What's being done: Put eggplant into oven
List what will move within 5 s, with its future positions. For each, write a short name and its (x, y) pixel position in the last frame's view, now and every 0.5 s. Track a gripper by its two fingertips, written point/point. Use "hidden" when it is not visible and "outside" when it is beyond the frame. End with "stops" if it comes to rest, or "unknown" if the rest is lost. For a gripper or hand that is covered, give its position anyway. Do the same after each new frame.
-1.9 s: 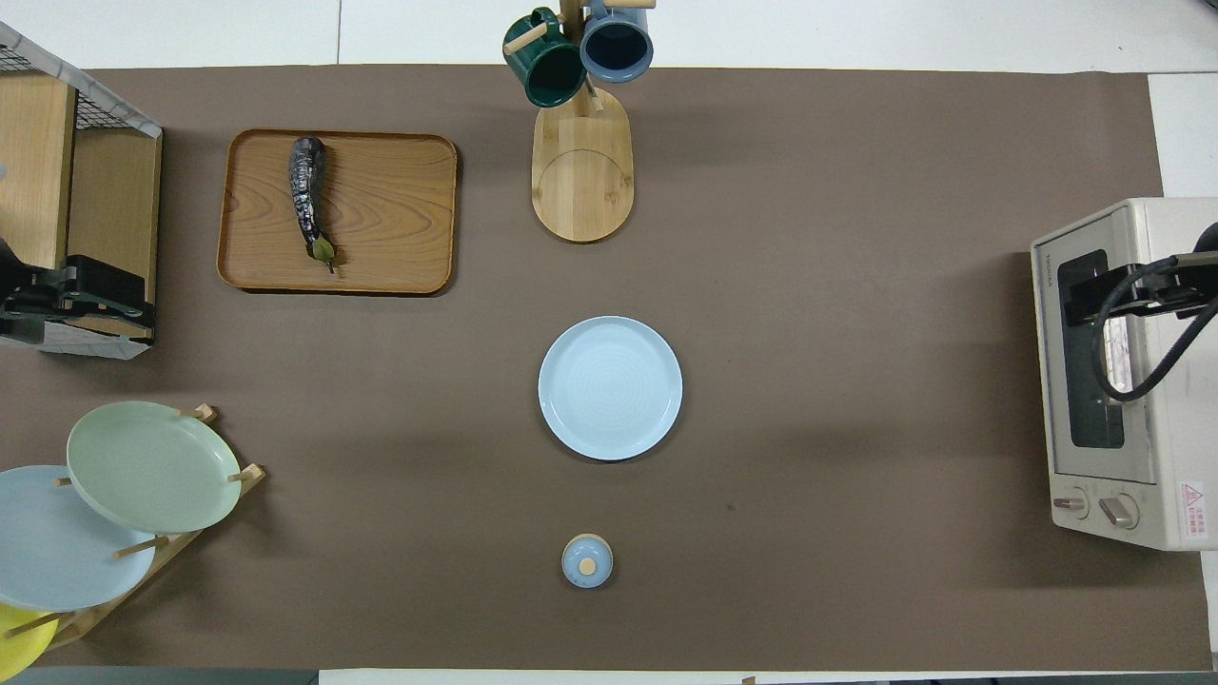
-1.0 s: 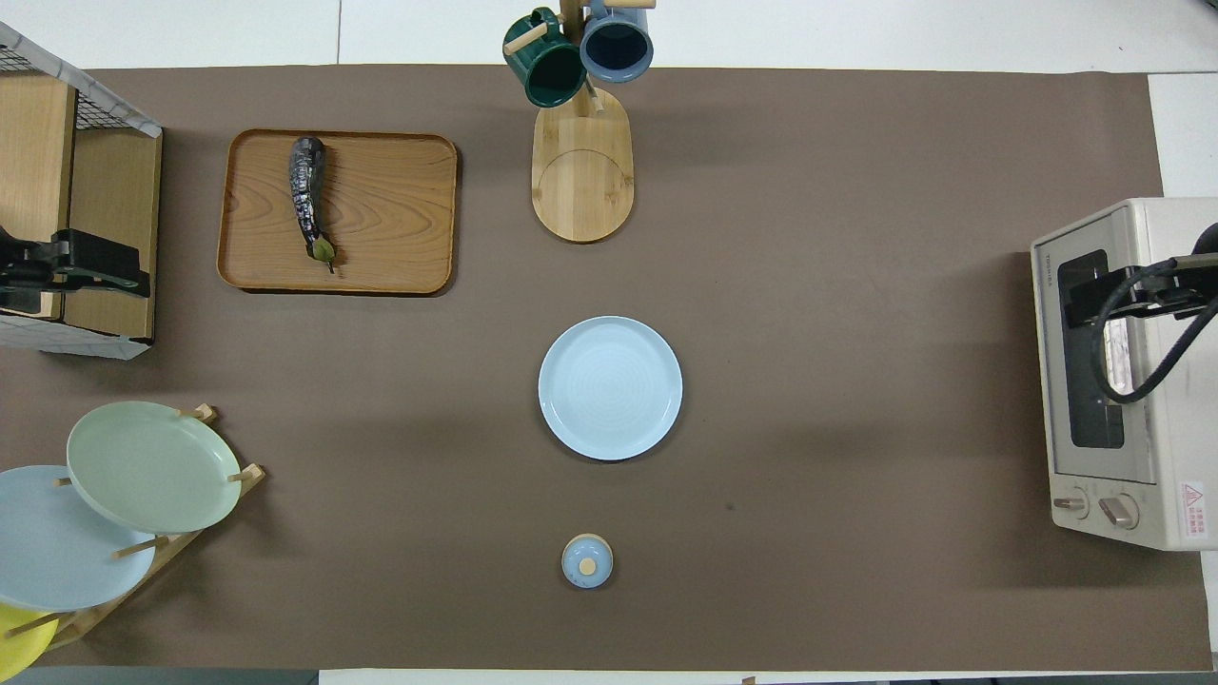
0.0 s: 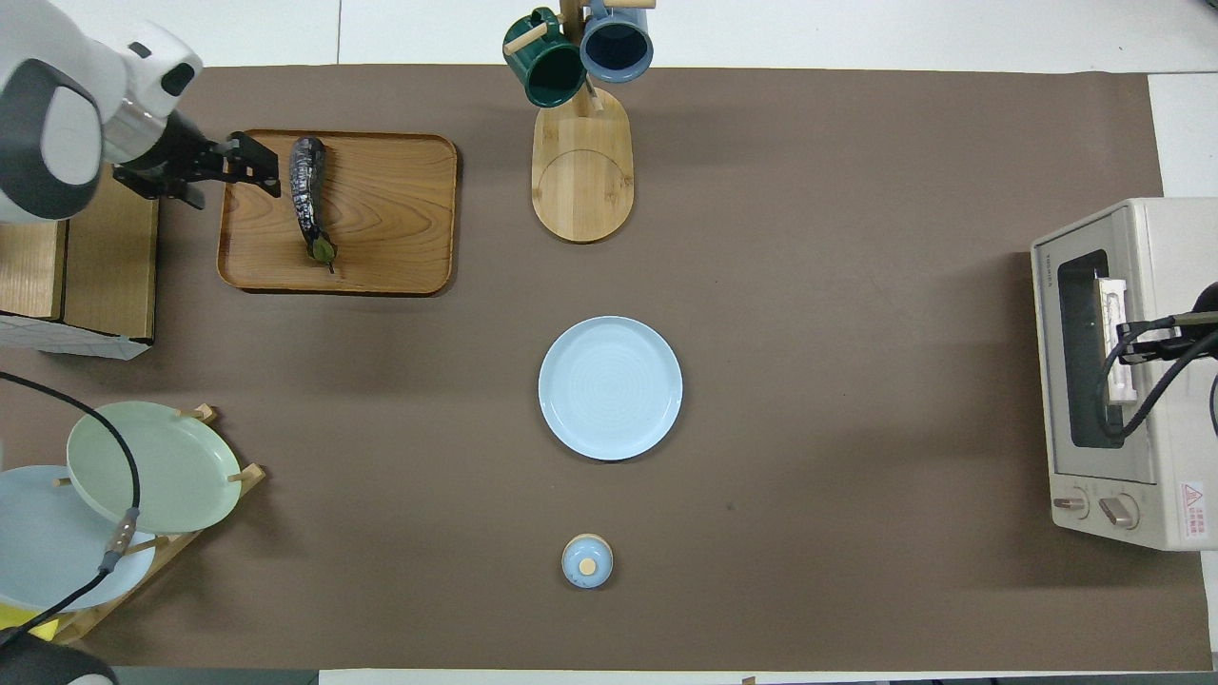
dark purple eggplant: (310, 200) (310, 200) (310, 200) (314, 199) (337, 223) (374, 274) (496, 357) (581, 395) (598, 395) (594, 393) hidden
oven door with glass window: (1092, 348) (1092, 348) (1071, 348) (1027, 350) (998, 354) (988, 357) stops
robot's left gripper: (302, 178)/(238, 189) (333, 180)/(271, 189) (326, 183)/(271, 189) (321, 185)/(299, 187) (327, 170)/(303, 173) (395, 260)/(367, 265) (533, 339)/(507, 341) (594, 370)/(569, 370) (606, 369)/(583, 369) (590, 344)/(520, 351) (384, 260)/(307, 272)
robot's right gripper: (1127, 353)/(1126, 353) (1114, 354)/(1113, 354) (1108, 353)/(1107, 353) (968, 349)/(967, 349) (914, 349)/(914, 349) (884, 340)/(883, 340) (847, 347)/(843, 347) (851, 348)/(821, 341) (852, 346)/(820, 338) (845, 346)/(811, 339) (711, 344)/(668, 337)

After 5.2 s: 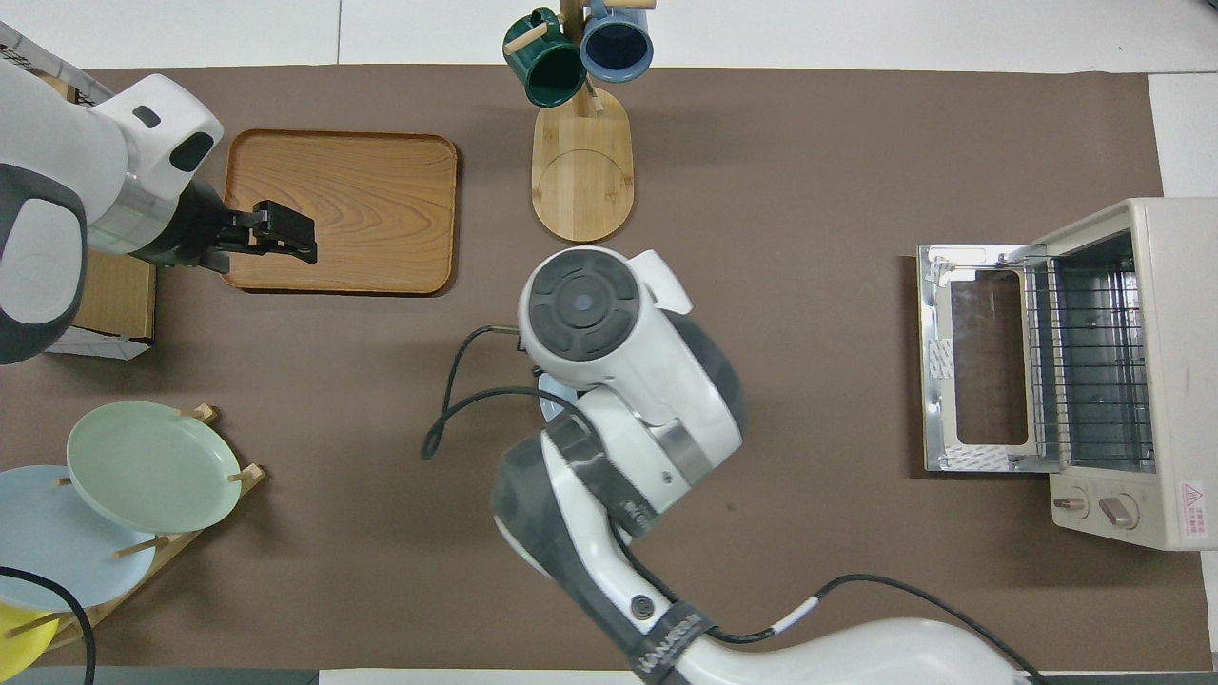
light blue plate: (609, 388) (609, 388) (609, 388) (609, 389) (619, 400) (715, 381) (879, 333) hidden (1090, 331) (1086, 334) (1080, 335)
robot's left gripper: (306, 248)/(226, 259) (254, 260)/(170, 266) (206, 273)/(111, 279) (196, 301)/(102, 309) (195, 304)/(100, 312) (186, 306)/(90, 313) stops
robot's right gripper: (611, 362)/(568, 354) (542, 388)/(500, 384) (561, 395)/(522, 394) (555, 405)/(534, 404) (553, 407)/(550, 407) (619, 378)/(617, 379) (830, 351)/(827, 351) (974, 341)/(972, 342) (1026, 347)/(1024, 347) (1034, 350)/(1015, 354) (1030, 337)/(1007, 342)

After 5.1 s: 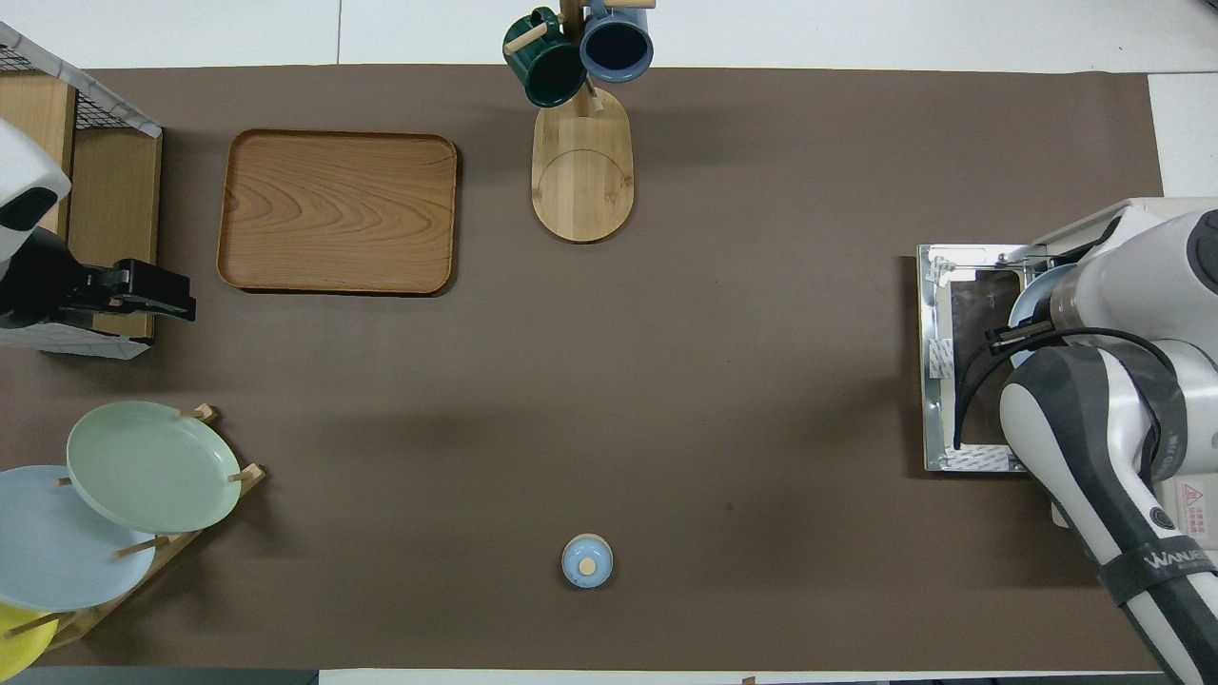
oven door with glass window: (986, 358) (986, 358) (986, 358) (986, 358) (991, 356) (1039, 351) (1090, 348) stops
robot's right gripper: (1016, 328)/(996, 333) (905, 317)/(904, 317) (883, 335)/(882, 335) (895, 341)/(894, 341) (911, 341)/(910, 341) (992, 313)/(991, 313) (1103, 308)/(1102, 308) (1144, 294)/(1143, 294) (1107, 311)/(1089, 312) (1173, 312)/(1071, 318) (1185, 306)/(1077, 311)

